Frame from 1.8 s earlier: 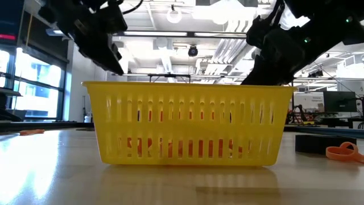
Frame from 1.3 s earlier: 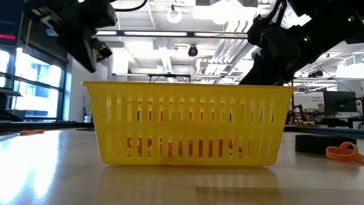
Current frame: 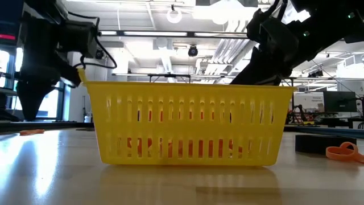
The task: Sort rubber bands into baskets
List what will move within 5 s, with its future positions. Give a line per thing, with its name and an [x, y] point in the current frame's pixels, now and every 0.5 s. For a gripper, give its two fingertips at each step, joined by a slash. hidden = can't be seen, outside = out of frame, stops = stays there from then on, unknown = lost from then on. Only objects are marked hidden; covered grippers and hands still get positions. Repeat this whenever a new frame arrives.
orange rubber band: [32, 132] [32, 132] [39, 133] [36, 133] [35, 133] [35, 133] [34, 133] [71, 119] [113, 66] [144, 61] [166, 78]
robot's left gripper: [29, 120]/[30, 120] [26, 133]/[26, 135] [39, 130]/[38, 131] [31, 132]/[31, 132] [41, 129]/[39, 131] [39, 133]/[37, 136] [37, 135]/[37, 135] [79, 111]/[79, 111] [120, 51]/[120, 51] [150, 42]/[150, 42] [170, 64]/[170, 64]
robot's right gripper: [229, 89]/[229, 89] [229, 89]/[229, 89] [228, 88]/[228, 88] [227, 86]/[227, 86] [226, 85]/[226, 85] [226, 85]/[226, 85] [226, 85]/[226, 85] [226, 85]/[226, 85] [226, 85]/[226, 85] [226, 85]/[226, 85] [223, 79]/[223, 79]

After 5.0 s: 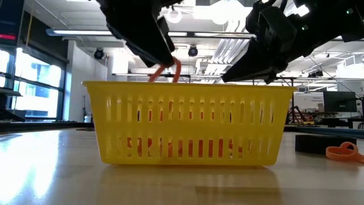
yellow plastic basket: [189, 124] [186, 124] [184, 124] [180, 124] stops
robot's left gripper: [170, 64]/[170, 64] [169, 90]/[169, 89] [154, 101]/[148, 99] [159, 90]/[153, 88] [165, 56]/[160, 52] [140, 66]/[136, 63] [132, 93]/[130, 91] [129, 98]/[127, 97] [127, 101]/[126, 101] stops
robot's right gripper: [223, 79]/[223, 79] [223, 78]/[223, 78] [223, 79]/[223, 79] [223, 79]/[223, 79] [222, 78]/[223, 79] [230, 98]/[234, 99] [251, 117]/[259, 116] [255, 121]/[264, 121] [255, 135]/[260, 134] [247, 125]/[248, 125] [227, 75]/[227, 75]

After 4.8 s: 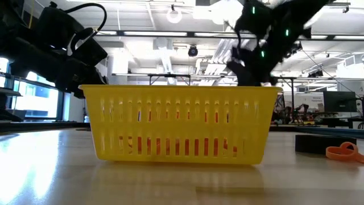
robot's left gripper: [127, 102]/[126, 101] [127, 102]/[126, 101] [126, 104]/[124, 104] [125, 106]/[123, 106] [125, 105]/[124, 105] [126, 103]/[125, 103] [132, 104]/[132, 104] [126, 111]/[126, 111] [122, 119]/[121, 119] [127, 129]/[126, 131] [126, 130]/[126, 130]
robot's right gripper: [233, 101]/[233, 101] [217, 50]/[217, 50] [202, 43]/[202, 43] [196, 63]/[196, 63] [193, 89]/[193, 89] [187, 82]/[193, 83] [192, 76]/[193, 76] [185, 83]/[185, 83] [188, 49]/[188, 49] [190, 44]/[190, 44] [191, 46]/[191, 46]

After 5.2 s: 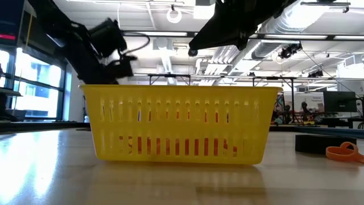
thin red-orange rubber band: hidden [125, 83] [128, 41] [142, 33] hidden hidden hidden hidden hidden hidden hidden
robot's left gripper: [128, 121]/[128, 121] [132, 71]/[132, 71] [125, 11]/[125, 11] [149, 33]/[149, 33] [153, 61]/[153, 61] [165, 63]/[158, 59] [158, 20]/[155, 16] [147, 23]/[146, 21] [145, 20]/[144, 18] stops
robot's right gripper: [191, 46]/[191, 46] [193, 50]/[193, 50] [194, 50]/[194, 50] [195, 50]/[195, 50] [195, 50]/[195, 50] [197, 52]/[197, 52] [201, 57]/[201, 57] [234, 67]/[234, 67] outside outside outside

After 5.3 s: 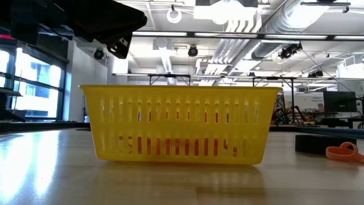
wide orange rubber band: hidden hidden hidden hidden [277, 40] [208, 54] hidden hidden hidden hidden hidden
robot's left gripper: [145, 19]/[144, 18] [144, 19]/[143, 17] [144, 18]/[143, 17] [144, 18]/[143, 17] [144, 18]/[143, 17] [144, 19]/[143, 17] [144, 19]/[143, 17] [147, 23]/[146, 21] [146, 45]/[145, 44] [143, 76]/[142, 75] [136, 94]/[136, 94]
robot's right gripper: outside outside outside outside [323, 31]/[323, 31] [204, 39]/[204, 39] [194, 84]/[194, 84] [180, 81]/[183, 82] [167, 75]/[167, 75] [172, 58]/[172, 58] [207, 56]/[207, 56]

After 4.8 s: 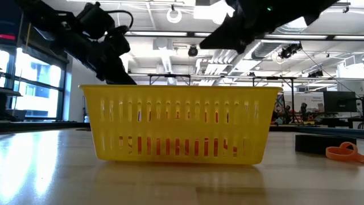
robot's left gripper: [139, 89]/[139, 88] [133, 99]/[133, 98] [137, 112]/[137, 112] [138, 127]/[137, 129] [139, 131]/[138, 133] [148, 113]/[148, 113] [165, 86]/[165, 86] [173, 103]/[173, 103] [174, 107]/[174, 107] [173, 114]/[173, 114] [173, 114]/[173, 115]
robot's right gripper: [200, 47]/[200, 47] [210, 66]/[210, 66] [206, 54]/[206, 54] stops

